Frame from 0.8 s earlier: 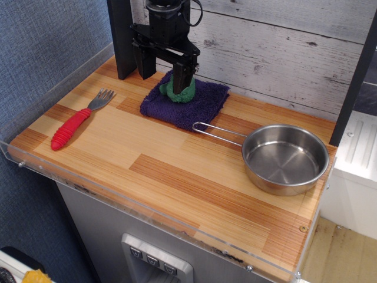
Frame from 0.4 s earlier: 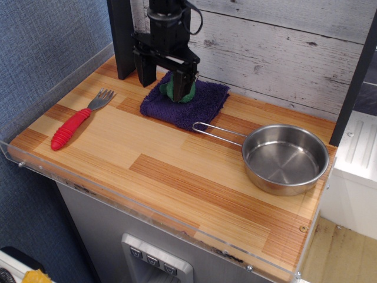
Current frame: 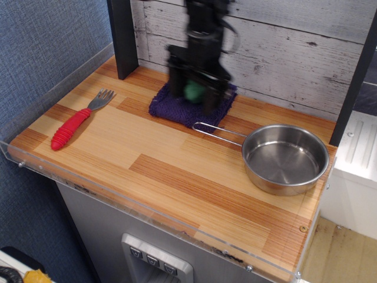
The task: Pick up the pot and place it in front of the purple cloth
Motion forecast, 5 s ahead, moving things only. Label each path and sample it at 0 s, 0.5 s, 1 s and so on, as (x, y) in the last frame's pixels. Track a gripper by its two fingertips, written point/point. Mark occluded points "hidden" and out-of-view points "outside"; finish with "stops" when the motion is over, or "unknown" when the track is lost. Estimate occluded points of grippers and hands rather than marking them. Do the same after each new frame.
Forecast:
steel pot with wire handle: (282, 159) (282, 159) (282, 159) (282, 158) (281, 155) (290, 152) (294, 152) (300, 140) (231, 135) (156, 145) (144, 141)
green toy broccoli: (198, 88) (205, 87) (209, 87) stops
black robot gripper: (176, 97)/(208, 113) (187, 86)/(220, 105) (209, 85)/(242, 105) (244, 99)/(276, 119) (257, 119)/(286, 141) (268, 134)/(283, 146) (265, 136)/(271, 142) (266, 124)/(270, 128) (196, 126)/(200, 131) (125, 142)/(130, 146) (114, 134)/(119, 138)

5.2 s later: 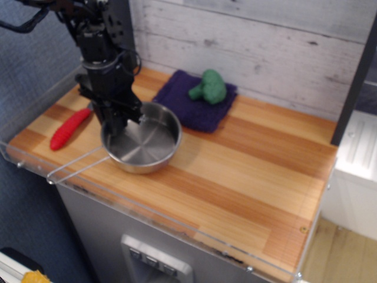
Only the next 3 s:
black robot gripper: (109, 131)/(114, 135) (108, 124)/(121, 132) (107, 117)/(129, 129) (106, 109)/(136, 126) (147, 116)/(180, 134) (171, 119)/(205, 137) (176, 116)/(212, 136)

